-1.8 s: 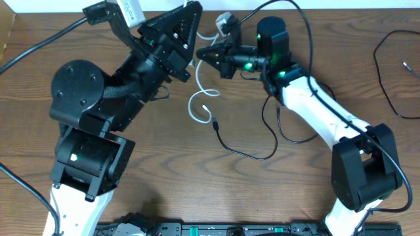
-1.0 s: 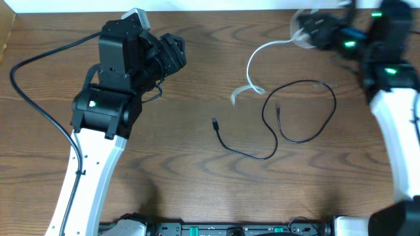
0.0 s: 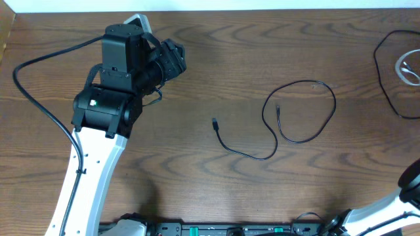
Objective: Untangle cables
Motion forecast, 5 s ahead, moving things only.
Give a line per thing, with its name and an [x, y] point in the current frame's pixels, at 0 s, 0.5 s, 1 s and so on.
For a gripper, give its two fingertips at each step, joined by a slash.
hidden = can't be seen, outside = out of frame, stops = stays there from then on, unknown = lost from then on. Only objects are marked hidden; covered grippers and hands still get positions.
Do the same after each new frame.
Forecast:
white cable: [408, 68] [401, 79] stops
black USB cable: [278, 121] [278, 121] [278, 121] [278, 121] [278, 121] [278, 121] [278, 120] [287, 110] [342, 70] [379, 56] [392, 85]
robot's left gripper: [166, 56]/[186, 47] [167, 58]/[187, 49] [209, 73]/[228, 73] [196, 75]/[213, 74] [156, 74]/[174, 68] [155, 74]/[172, 68] [155, 77]/[172, 71] stops
robot's right gripper: outside [414, 47]/outside [416, 33]/outside [306, 71]/[329, 80] [262, 123]/[283, 118] [266, 131]/[286, 125] [272, 131]/[276, 130] [271, 114]/[271, 114] [344, 22]/[344, 22] outside outside

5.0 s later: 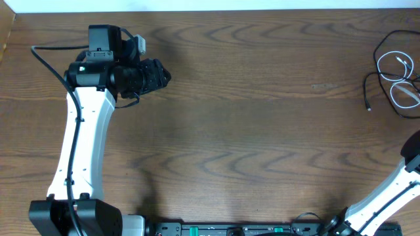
black USB cable: [392, 85] [392, 110] stops
robot's left gripper: [155, 80]/[172, 74] [155, 80]/[172, 74] [140, 82]/[168, 73] [136, 83]/[167, 73] stops
robot's right gripper: outside outside [377, 31]/[407, 44] [311, 38]/[346, 35] [328, 44]/[371, 36] [368, 37]/outside [377, 14]/outside [351, 50]/[410, 38] [337, 106]/[382, 106] [322, 125]/[362, 126] [317, 130]/[354, 131]

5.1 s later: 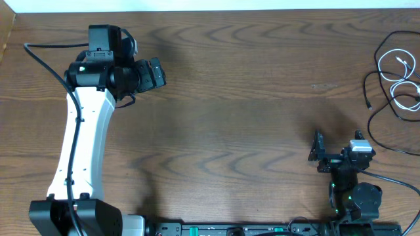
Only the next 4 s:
robot's left gripper: [136, 83]/[166, 73] [136, 83]/[166, 73] [132, 71]/[163, 63] [124, 90]/[159, 90] [126, 120]/[163, 125] [125, 130]/[161, 133] stops

